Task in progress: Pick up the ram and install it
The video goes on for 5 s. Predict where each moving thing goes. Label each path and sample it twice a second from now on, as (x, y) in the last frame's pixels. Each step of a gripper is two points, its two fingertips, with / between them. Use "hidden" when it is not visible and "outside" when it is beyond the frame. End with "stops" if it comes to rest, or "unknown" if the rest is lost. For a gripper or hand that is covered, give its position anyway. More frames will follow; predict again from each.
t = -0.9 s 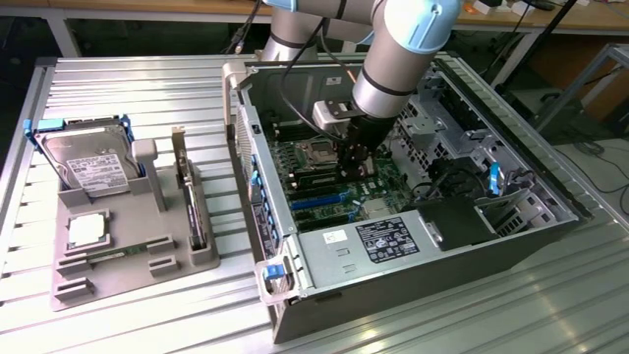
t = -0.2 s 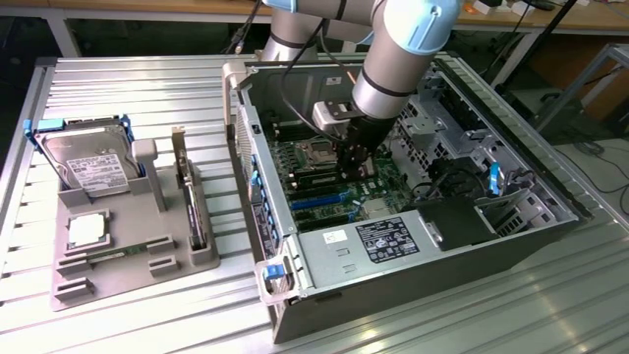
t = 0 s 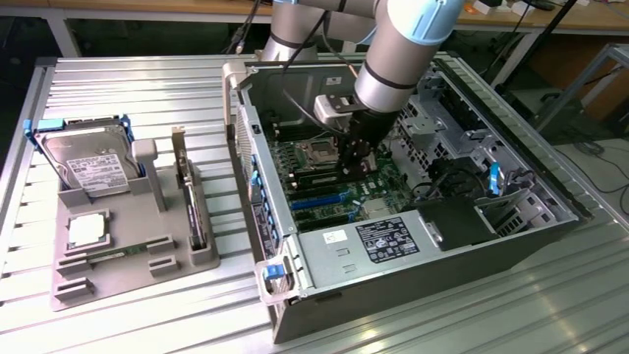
gripper: (339, 173)/(341, 178) (341, 166)/(344, 171) (342, 164)/(345, 169) (344, 166)/(344, 166) (358, 164)/(358, 164) (366, 163)/(366, 163) stops

